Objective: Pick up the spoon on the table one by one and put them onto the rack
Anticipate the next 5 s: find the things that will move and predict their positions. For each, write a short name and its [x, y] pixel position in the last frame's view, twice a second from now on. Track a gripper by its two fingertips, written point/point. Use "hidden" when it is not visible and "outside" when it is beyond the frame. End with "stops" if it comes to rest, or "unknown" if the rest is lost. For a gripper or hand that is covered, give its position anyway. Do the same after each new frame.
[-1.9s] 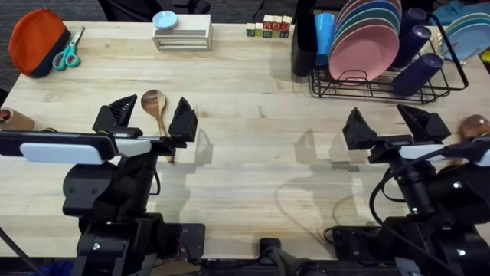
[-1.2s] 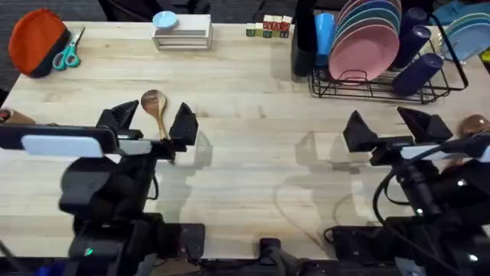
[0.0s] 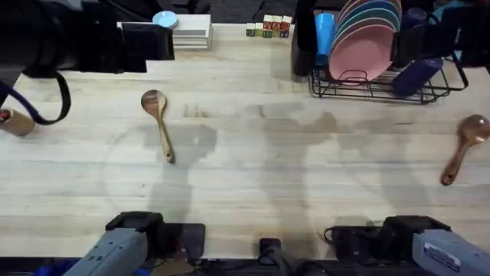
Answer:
right gripper: [397, 44]/[453, 40] [404, 44]/[461, 40] outside outside outside outside [461, 116]/[488, 149] [450, 123]/[488, 158] [442, 126]/[482, 161] [441, 130]/[469, 155] [452, 141]/[458, 148]

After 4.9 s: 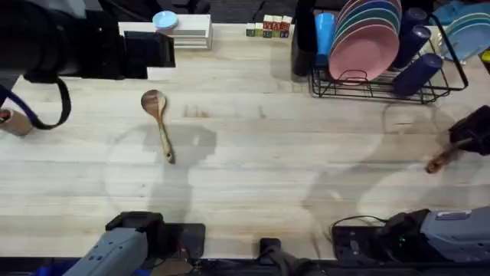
dark wooden spoon: [460, 146] [456, 143] [485, 130] hidden hidden hidden [312, 6] [309, 14] [307, 20] [305, 22] [303, 24]
right gripper: [453, 142]/[459, 149] [449, 140]/[455, 147] outside outside outside outside outside [305, 2]/[313, 0] [303, 8]/[312, 5] [301, 17]/[310, 12] [300, 25]/[309, 19]

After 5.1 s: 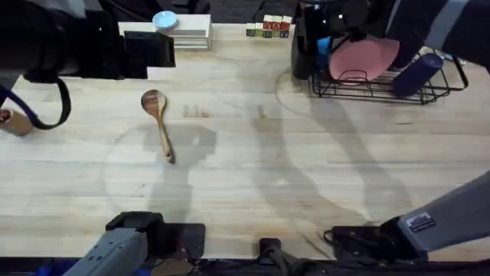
left gripper: [104, 56]/[163, 51] [104, 56]/[163, 51] [104, 56]/[163, 51] [104, 56]/[163, 51] [103, 59]/[162, 54] [101, 76]/[159, 72] [109, 96]/[163, 90] [118, 106]/[169, 97] [127, 117]/[175, 104] [131, 123]/[177, 109] [135, 125]/[175, 112]
right gripper: [299, 27]/[309, 21] [300, 24]/[314, 14] [301, 20]/[320, 7] [302, 17]/[325, 0] [328, 18]/[366, 1] [358, 19]/[410, 4] [358, 22]/[410, 7] stops

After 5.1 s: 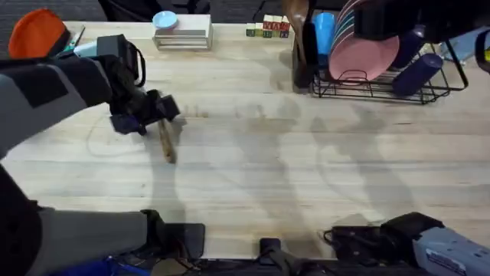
light wooden spoon: [158, 124] [157, 125] [155, 120] [170, 38] [230, 15] [275, 13] [319, 11] [317, 18] [318, 23] [316, 23] [314, 22]
left gripper: [136, 125]/[175, 113] [147, 124]/[165, 118] [149, 120]/[160, 117] [165, 35]/[175, 34] outside outside [312, 2]/[321, 5] [314, 14]/[323, 17] [313, 25]/[322, 28] [305, 31]/[323, 40] [295, 29]/[327, 43]
right gripper: [358, 23]/[410, 8] [358, 23]/[410, 8] [358, 23]/[410, 8] [358, 22]/[410, 8] [383, 21]/[435, 10] [394, 28]/[446, 19] [406, 35]/[458, 28] stops

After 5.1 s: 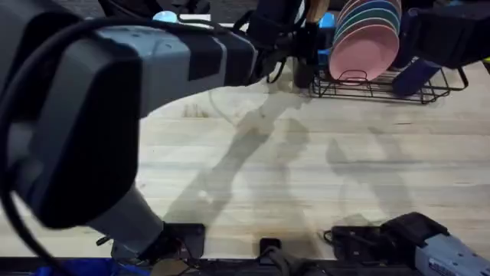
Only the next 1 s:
left gripper: [292, 28]/[328, 43] [284, 7]/[328, 13] [250, 12]/[297, 21]

